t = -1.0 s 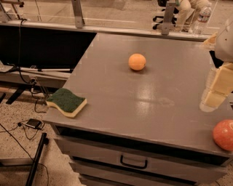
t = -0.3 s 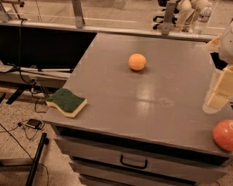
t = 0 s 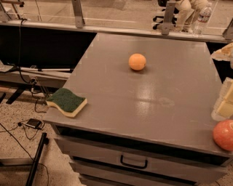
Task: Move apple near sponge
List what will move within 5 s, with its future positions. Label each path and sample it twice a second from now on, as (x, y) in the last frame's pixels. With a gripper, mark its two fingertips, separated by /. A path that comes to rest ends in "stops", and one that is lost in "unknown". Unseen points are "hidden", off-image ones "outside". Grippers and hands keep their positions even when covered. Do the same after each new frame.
red apple: (228, 135) (228, 135) (228, 135) (228, 135) (228, 135) (227, 132) (225, 126) (213, 118) (184, 100) (153, 92) (129, 87)
robot gripper: (212, 56)/(217, 117) (221, 71)/(227, 131) (228, 87)/(232, 146) (227, 90)/(232, 150) (227, 96)/(232, 154) (224, 106)/(230, 146) (221, 110)/(225, 138) (210, 103)/(214, 130) (179, 86)/(185, 111) (147, 78)/(154, 102) (122, 74)/(129, 97)

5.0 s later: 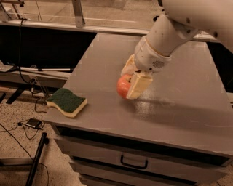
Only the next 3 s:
red apple: (129, 87) (116, 87) (104, 89) (98, 92) stops
robot gripper: (122, 74)/(129, 97) (109, 74)/(116, 96) (98, 77)/(106, 98) (91, 80)/(100, 101) (92, 80)/(101, 102) (97, 72)/(111, 107) (102, 64)/(122, 111)

